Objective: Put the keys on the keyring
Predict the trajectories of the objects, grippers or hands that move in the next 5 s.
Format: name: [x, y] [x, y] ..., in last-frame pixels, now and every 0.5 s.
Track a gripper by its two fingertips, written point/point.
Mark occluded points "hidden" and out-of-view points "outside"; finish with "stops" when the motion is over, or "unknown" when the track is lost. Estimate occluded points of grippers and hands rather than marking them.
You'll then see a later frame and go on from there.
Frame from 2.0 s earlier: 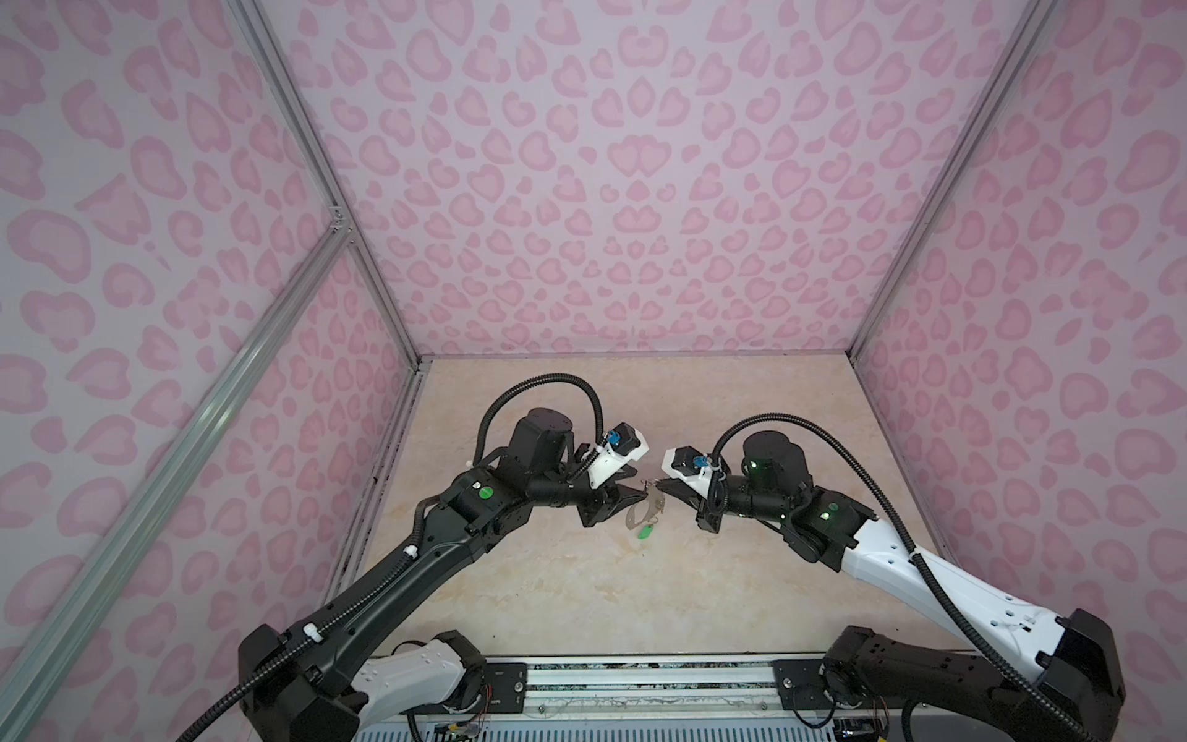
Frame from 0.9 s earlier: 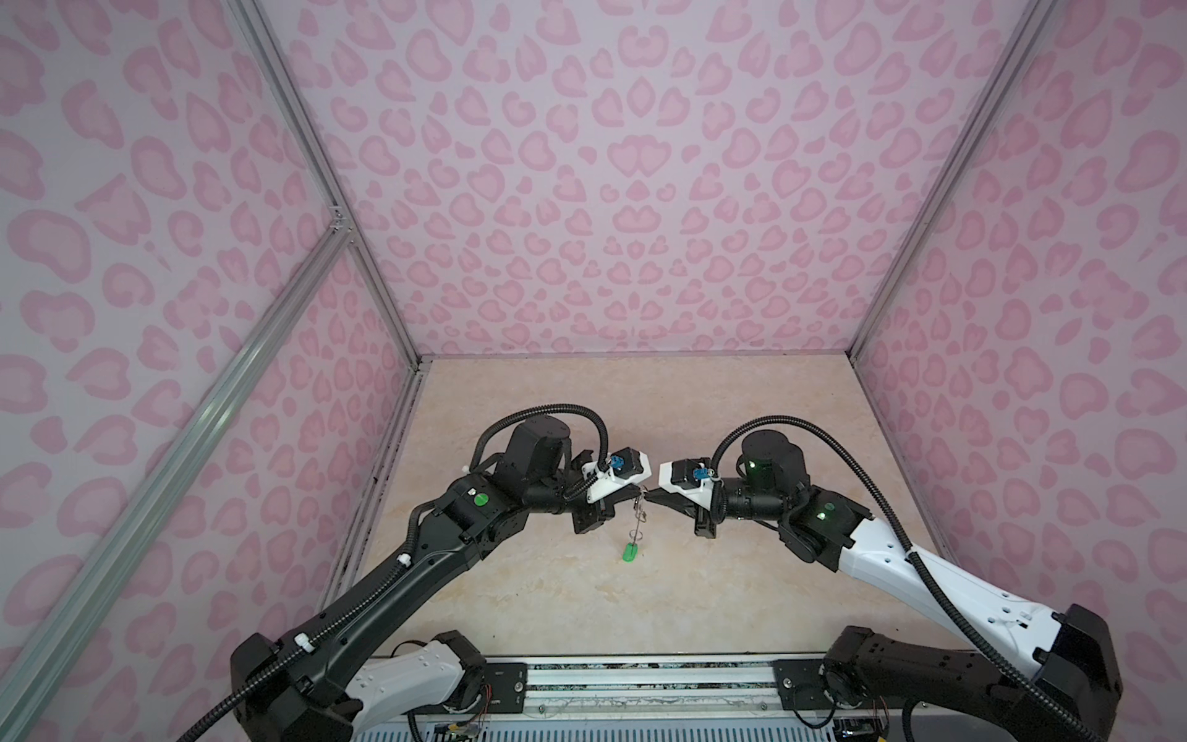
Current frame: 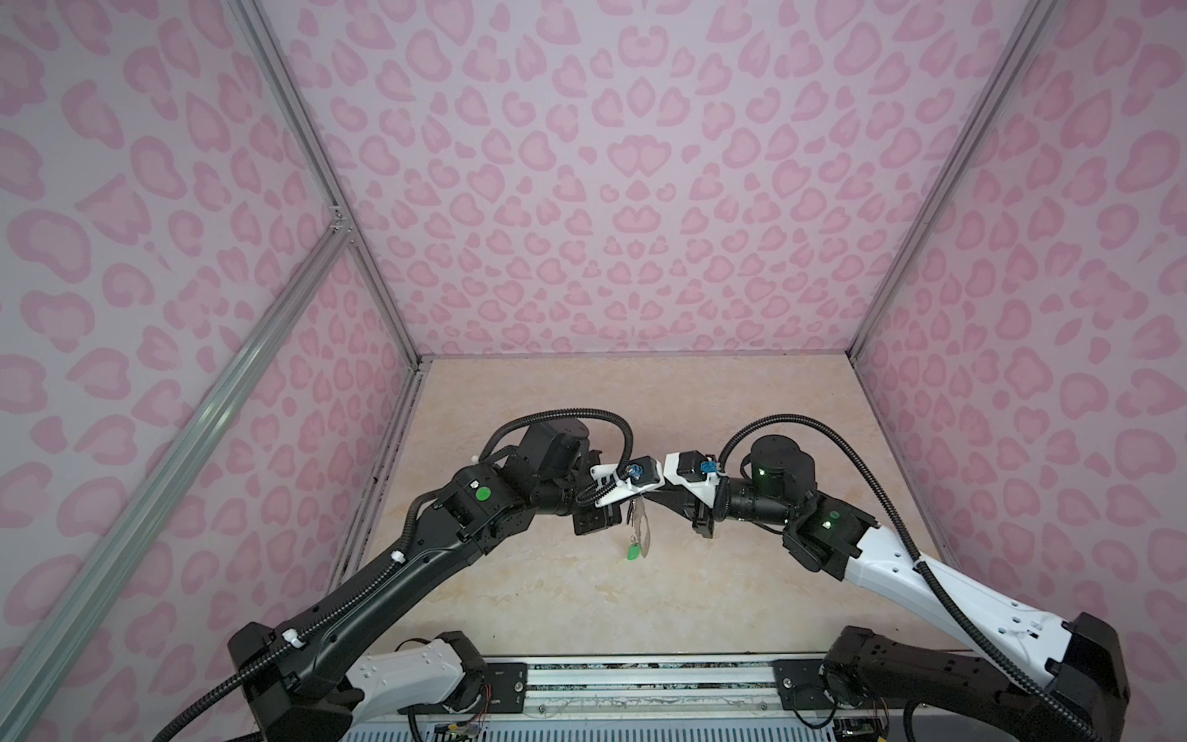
key with green tag: [632, 549] [649, 542] [648, 549] [630, 535] [629, 527] [630, 547] [636, 544] [642, 542] [659, 537] [639, 541] [652, 551]

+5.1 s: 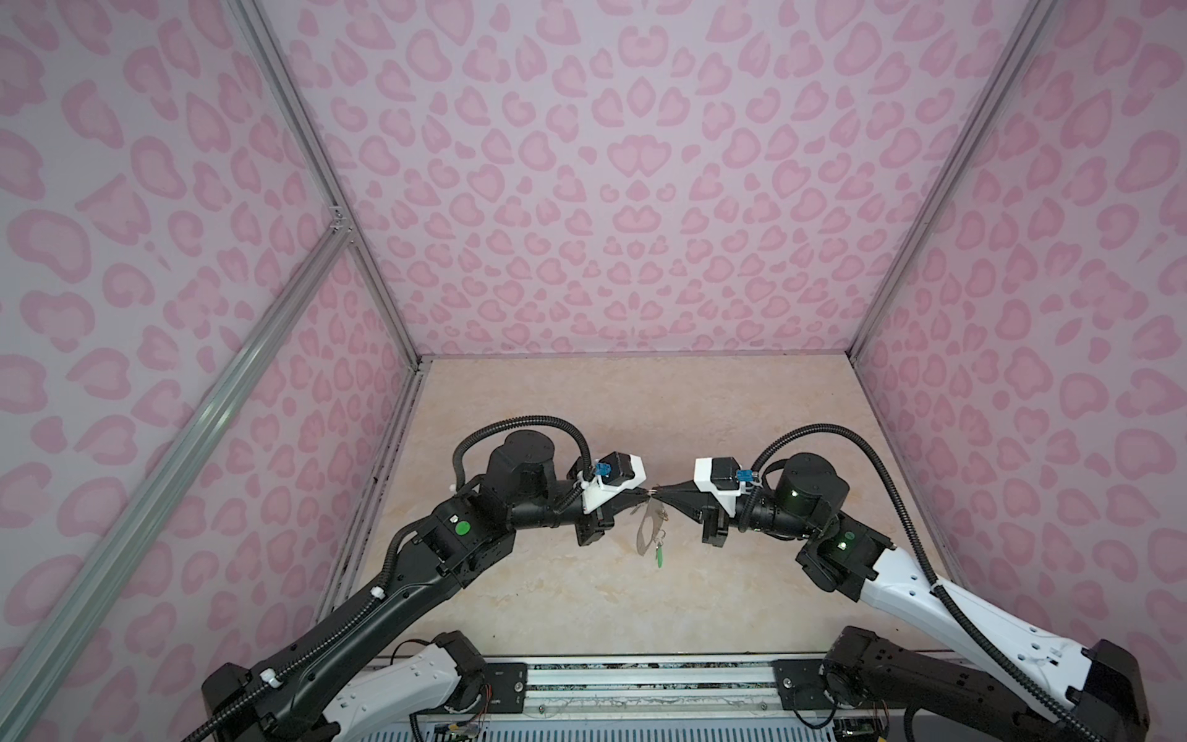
large metal keyring: [649, 523] [649, 515] [655, 520] [649, 520] [652, 521] [652, 522] [652, 524] [654, 525] [657, 527] [655, 518] [673, 523]
key with green tag: [660, 553] [649, 525] [641, 545] [641, 536] [652, 538] [648, 539] [648, 542] [654, 548] [660, 555] [653, 538] [704, 553]

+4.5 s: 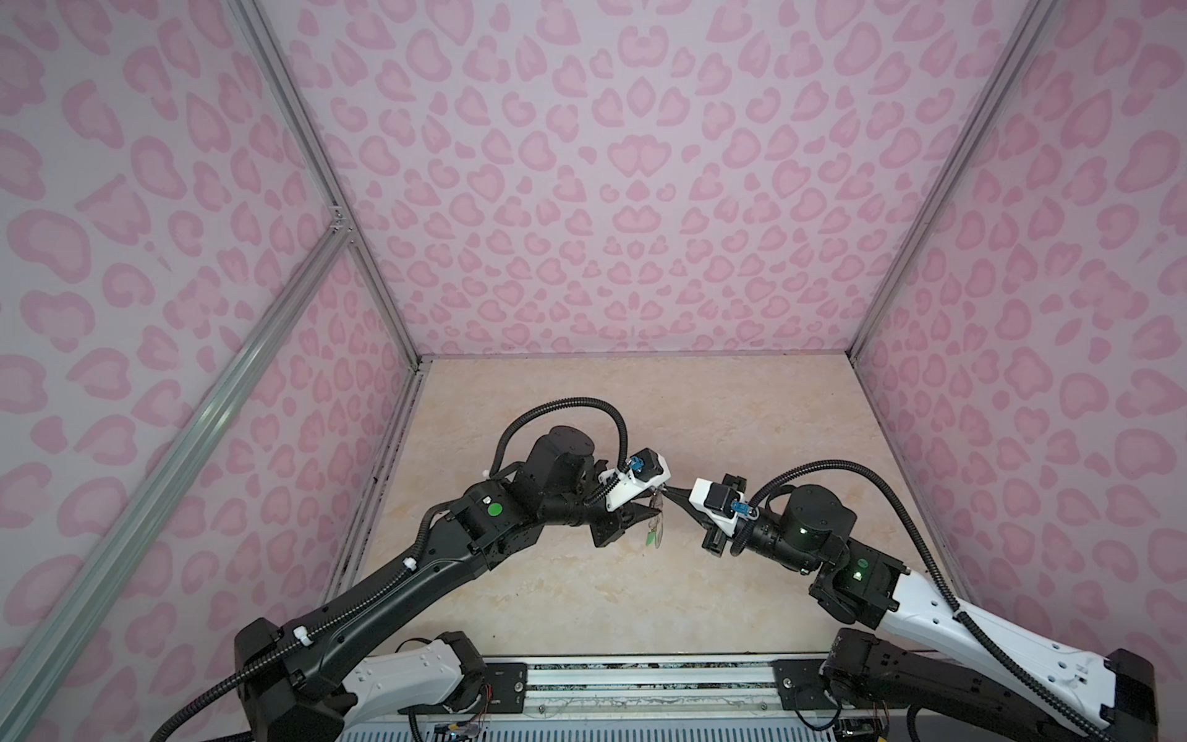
large metal keyring: [655, 518] [673, 523] [682, 525] [659, 519] [667, 520] [661, 524] [654, 518] [648, 508] [651, 511] [666, 505] [658, 512]
key with green tag: [653, 538] [704, 553] [746, 566] hidden [665, 553] [652, 554] [639, 545] [640, 525] [652, 527] [645, 516] [679, 556]
robot's left gripper: [652, 495]/[658, 511] [655, 500]/[656, 501] [664, 510]/[664, 511] [638, 484]/[646, 506] [658, 495]/[660, 503] [660, 501]/[660, 502] [650, 472]/[650, 472] [648, 485]/[648, 485] [649, 487]/[649, 487] [652, 485]/[652, 485] [635, 475]/[645, 501]

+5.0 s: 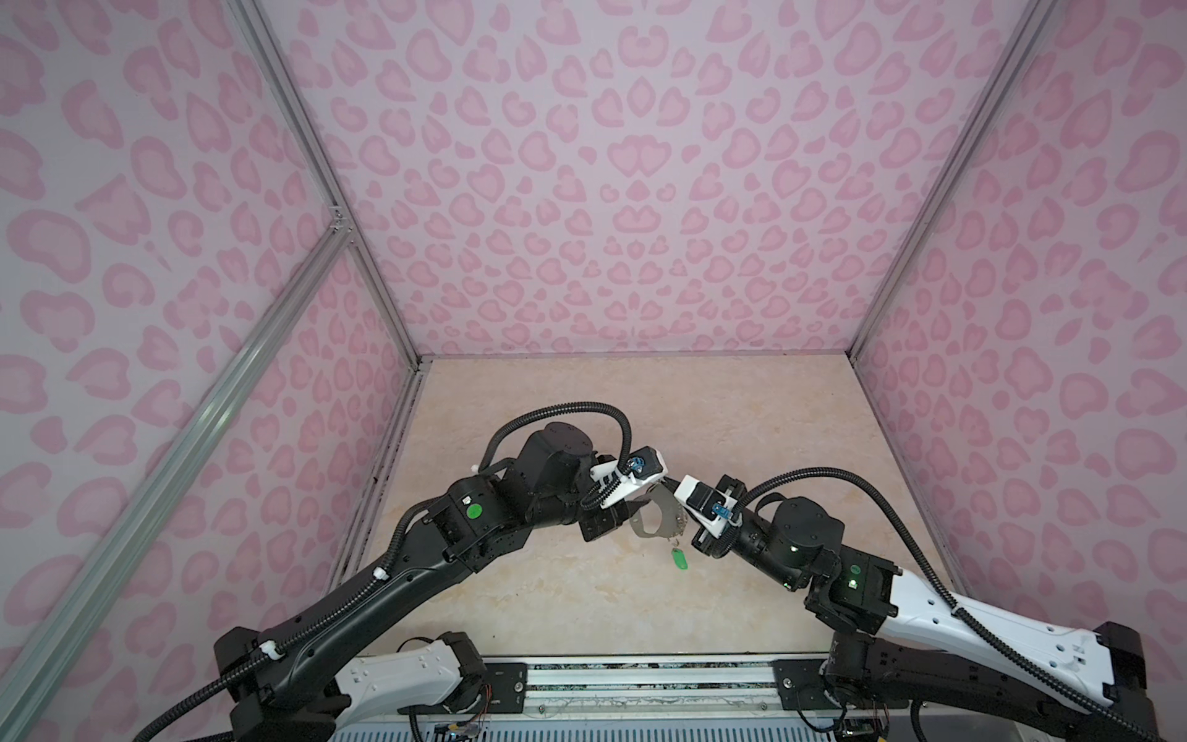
key with green tag: [679, 556] [676, 546] [662, 546] [645, 549] [647, 535] [647, 521] hidden hidden [660, 514] hidden hidden
robot's left gripper: [635, 475]/[645, 501] [625, 471]/[638, 497] [631, 479]/[642, 506] [642, 485]/[650, 505] [648, 480]/[658, 503] [646, 475]/[653, 488] [654, 491]/[654, 492] [657, 495]/[660, 503] [634, 480]/[642, 500] [643, 487]/[646, 496] [647, 496]/[647, 496]

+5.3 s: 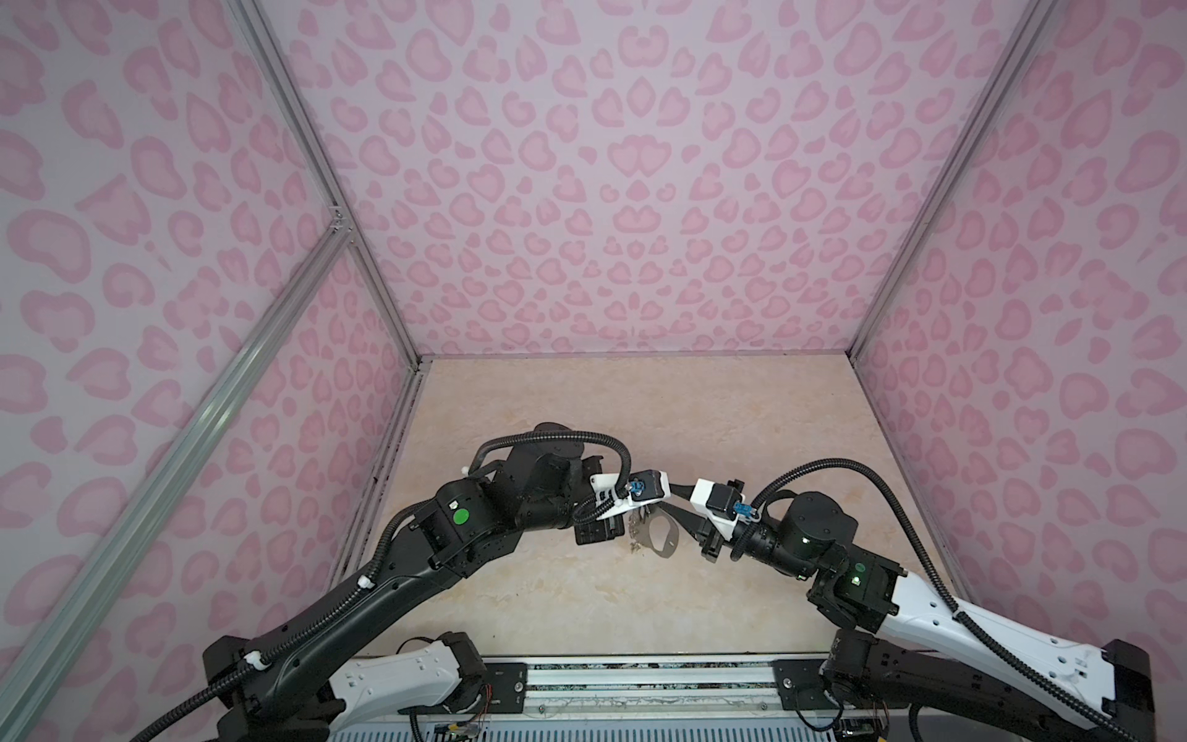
large metal keyring: [655, 527] [638, 532] [647, 526] [643, 530] [648, 524] [647, 529] [642, 522] [645, 531] [655, 527] [664, 518] [681, 523]
key with green tag: [634, 542] [638, 577] [664, 506] [647, 531] [654, 535] [642, 544] [650, 541] [638, 560] [657, 547] [673, 531] [673, 532]
robot's left gripper: [644, 494]/[644, 495] [643, 501]/[643, 502] [626, 478]/[634, 510] [621, 494]/[632, 518] [638, 500]/[647, 523] [644, 508]/[645, 510] [637, 497]/[638, 498] [634, 495]/[635, 497] [644, 494]/[645, 496] [661, 490]/[662, 491] [676, 486]/[676, 487]
robot's right gripper: [656, 499]/[661, 486] [649, 502]/[651, 497] [650, 503]/[650, 502] [651, 501]/[651, 501] [648, 502]/[648, 501] [648, 501]/[649, 501] [652, 497]/[652, 496] [654, 497]/[654, 497] [661, 497]/[661, 497] [675, 494]/[676, 494] [689, 488]/[689, 488]

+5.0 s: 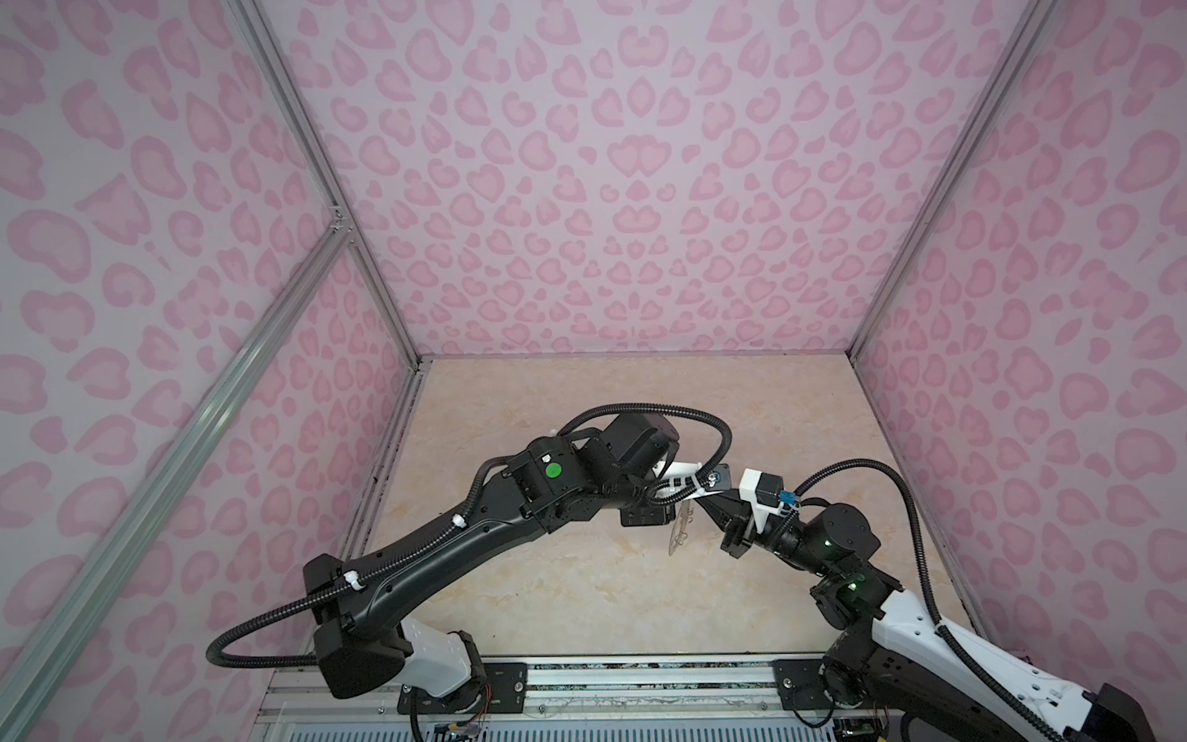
key with green tag: [673, 532] [673, 549] [677, 545] [681, 541] [681, 541] [679, 543] [693, 567] [697, 572] [684, 551] stops
robot's right gripper: [689, 488]/[689, 488] [688, 497]/[688, 497] [685, 498]/[685, 497] [695, 499]/[696, 499] [696, 505]/[696, 505] [697, 503]/[697, 503] stops

